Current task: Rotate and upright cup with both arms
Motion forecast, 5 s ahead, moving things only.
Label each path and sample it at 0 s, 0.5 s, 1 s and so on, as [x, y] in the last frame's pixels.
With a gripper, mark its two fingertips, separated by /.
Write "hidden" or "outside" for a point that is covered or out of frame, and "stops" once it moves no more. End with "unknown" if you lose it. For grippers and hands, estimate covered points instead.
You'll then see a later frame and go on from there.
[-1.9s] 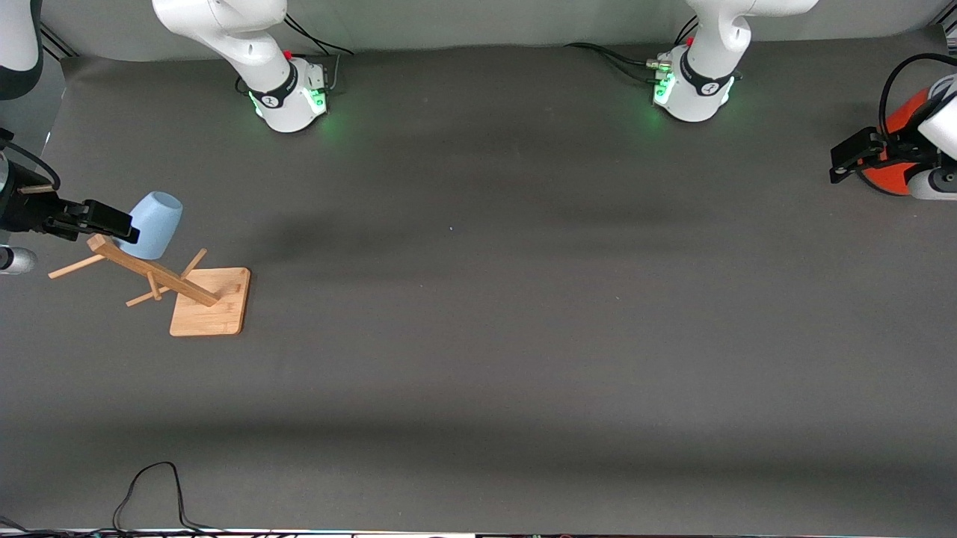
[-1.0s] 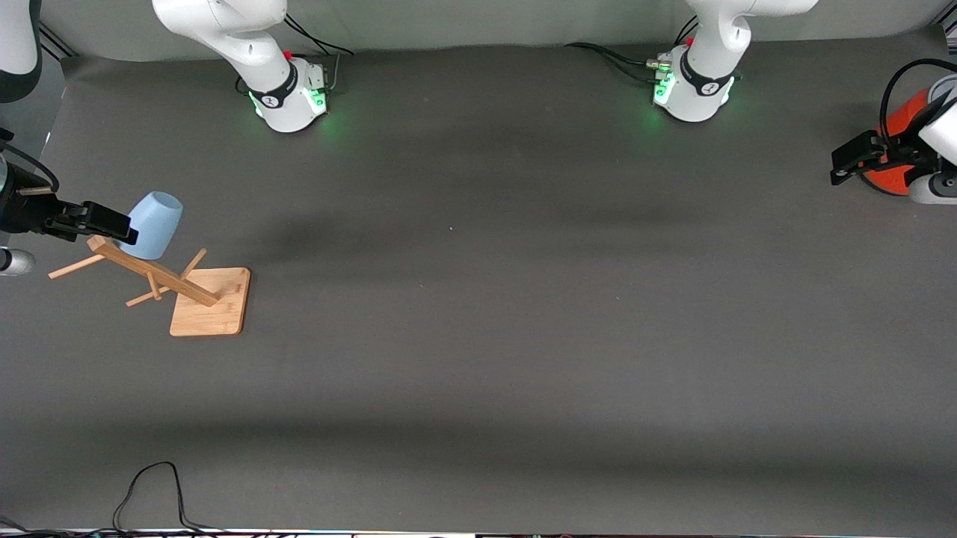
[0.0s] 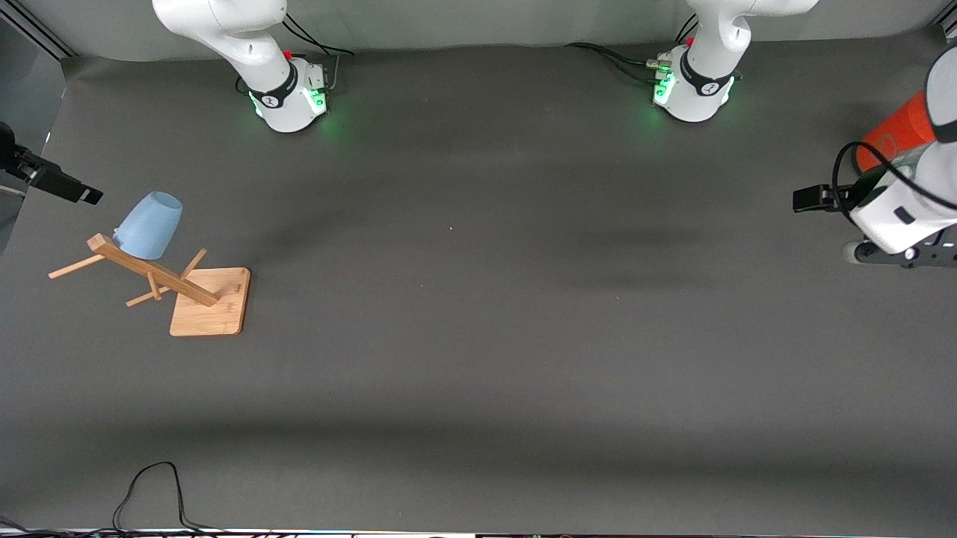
light blue cup: [151, 226] [151, 226] [151, 226] [151, 226] [152, 224] [168, 201] [184, 178] [224, 163] [356, 180] [474, 198] [523, 223]
robot's left gripper: [799, 206]/[859, 208] [792, 212]/[850, 214] [789, 214]/[847, 216] [785, 221]/[843, 224] [778, 232]/[834, 235] [778, 237]/[834, 240] [776, 238]/[833, 241] [774, 237]/[830, 241] stops
robot's right gripper: [58, 173]/[98, 198] [91, 188]/[121, 221] [124, 215]/[152, 245] [137, 221]/[163, 250] [139, 222]/[164, 250] [140, 223]/[162, 248] [134, 191]/[157, 215] [215, 152]/[235, 181] [372, 148]/[385, 184] [465, 187]/[472, 222] [515, 212]/[517, 244]

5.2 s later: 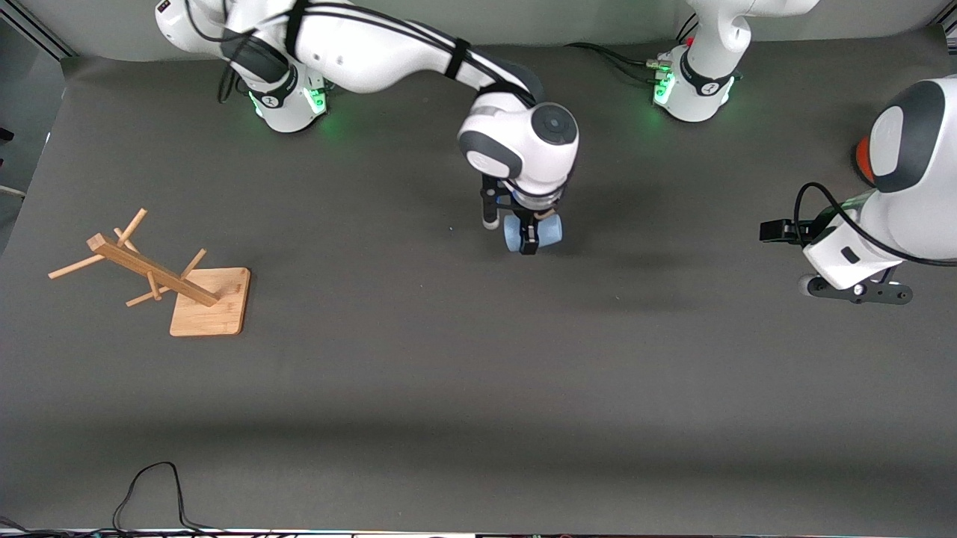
light blue cup: [532, 230] [536, 246] [539, 255] [540, 259] [540, 261] [540, 263] [540, 263] [540, 263] stops
robot's left gripper: [767, 236]/[823, 241] [760, 233]/[815, 239] [759, 233]/[815, 239] [759, 233]/[815, 239] [759, 232]/[815, 238] [739, 227]/[795, 233] [625, 203]/[679, 203] [537, 226]/[582, 222] [500, 268]/[538, 266] [505, 264]/[536, 271] [522, 261]/[539, 270]
robot's right gripper: [522, 221]/[524, 252] [526, 237]/[528, 266] [523, 241]/[524, 275] [523, 243]/[524, 277] [527, 234]/[528, 270] [485, 198]/[490, 243] [307, 187]/[327, 235] [153, 195]/[195, 231] [70, 231]/[123, 245] [63, 251]/[122, 251] [61, 251]/[121, 251]

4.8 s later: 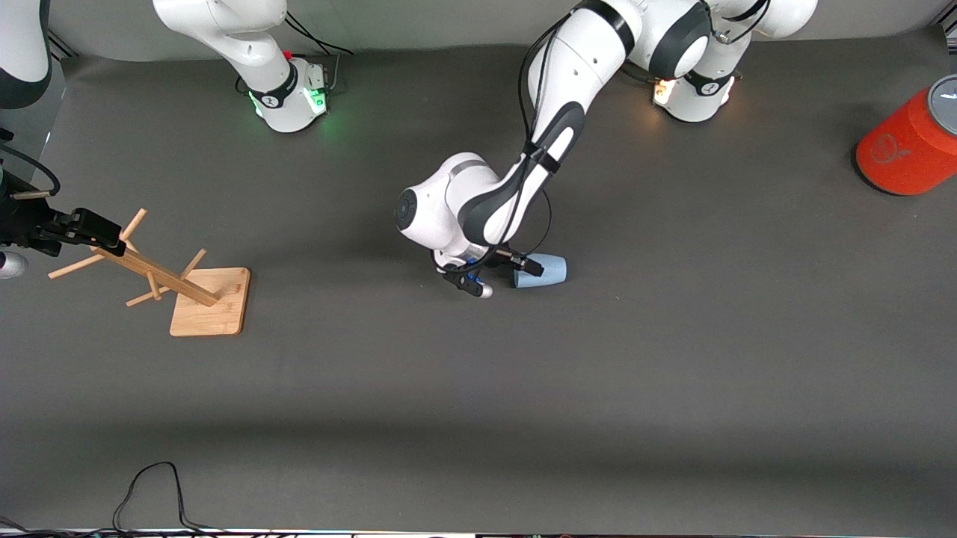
light blue cup: [540, 271] [549, 270] [558, 269] [563, 274] [569, 281] [574, 288] [568, 295] stops
robot's left gripper: [517, 261]/[540, 271] [531, 266]/[536, 270] [551, 274]/[554, 276] [583, 281]/[587, 283] [602, 283]/[607, 284] [588, 291]/[592, 291] [577, 300]/[581, 300] [573, 299]/[586, 299] [576, 277]/[621, 276] [656, 258]/[707, 254] [768, 211]/[826, 205]
robot's right gripper: [61, 251]/[121, 251] [64, 252]/[123, 251] [79, 252]/[135, 249] [80, 246]/[135, 243] stops

